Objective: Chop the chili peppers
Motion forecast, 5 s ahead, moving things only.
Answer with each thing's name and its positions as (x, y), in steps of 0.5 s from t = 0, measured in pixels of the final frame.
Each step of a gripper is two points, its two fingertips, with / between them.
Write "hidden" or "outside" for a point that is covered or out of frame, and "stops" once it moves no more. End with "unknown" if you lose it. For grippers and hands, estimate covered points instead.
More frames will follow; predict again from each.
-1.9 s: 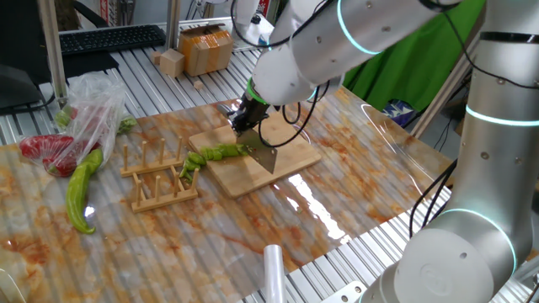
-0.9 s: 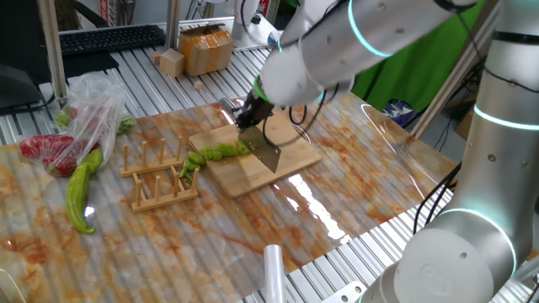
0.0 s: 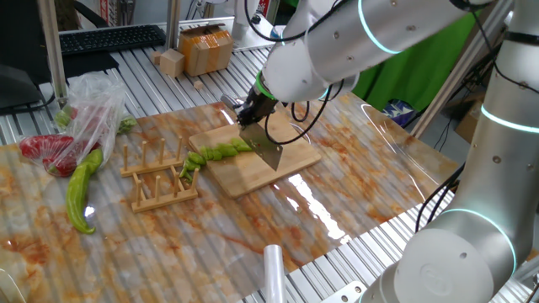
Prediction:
steel cleaver: (257, 139) (254, 148) (254, 146) (254, 143) (254, 141) (254, 138) (254, 135) (254, 132) (254, 130) (254, 127) (254, 124)
gripper: (240, 127)/(241, 127) (239, 136)/(240, 136) (236, 137)/(237, 137) (238, 138)/(238, 138) (237, 139)/(237, 139) (237, 140)/(238, 140) (248, 133)/(248, 133) (259, 108)/(259, 108) (258, 106)/(258, 106) (256, 104)/(256, 104) (252, 103)/(253, 103)

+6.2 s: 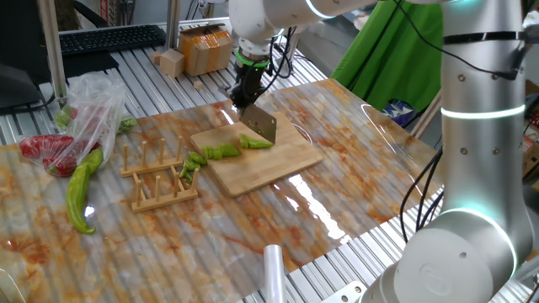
steel cleaver: (254, 118) (252, 120) (251, 120) (253, 128) (255, 137) (256, 140) (256, 140) (257, 139) (259, 133) (253, 127) (239, 130)
gripper: (240, 114)/(240, 114) (238, 117)/(238, 117) (238, 117)/(238, 117) (241, 127)/(242, 127) (240, 130)/(241, 130) (241, 130)/(241, 130) (240, 130)/(240, 130) (242, 129)/(242, 129) (245, 120)/(245, 120) (233, 118)/(233, 118) (222, 122)/(222, 122)

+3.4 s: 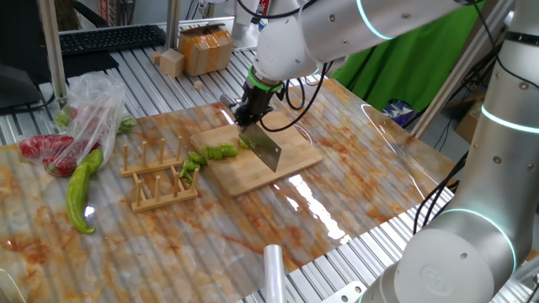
steel cleaver: (256, 140) (259, 135) (257, 127) (241, 130) (241, 131) (255, 129) (257, 127) stops
gripper: (241, 130)/(241, 130) (243, 126)/(244, 126) (241, 117)/(241, 117) (221, 121)/(222, 121) (229, 122)/(229, 121) (241, 120)/(241, 120) (242, 119)/(242, 119) (244, 120)/(244, 120) (244, 120)/(244, 120) (244, 120)/(244, 120) (252, 117)/(252, 116)

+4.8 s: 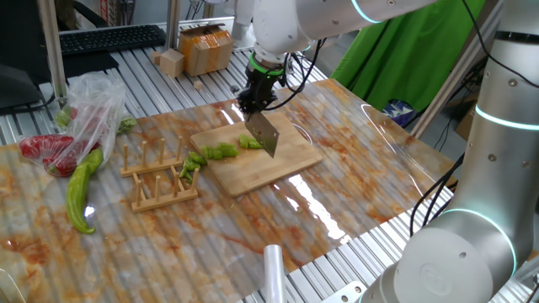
steel cleaver: (259, 128) (265, 129) (268, 132) (265, 136) (264, 140) (264, 141) stops
gripper: (248, 118)/(248, 118) (254, 118)/(254, 118) (255, 122)/(255, 122) (253, 126)/(253, 126) (252, 130)/(252, 130) (252, 129)/(252, 129) (252, 128)/(253, 128) (252, 131)/(252, 131) (252, 130)/(252, 130) (255, 127)/(255, 127) (256, 129)/(257, 129)

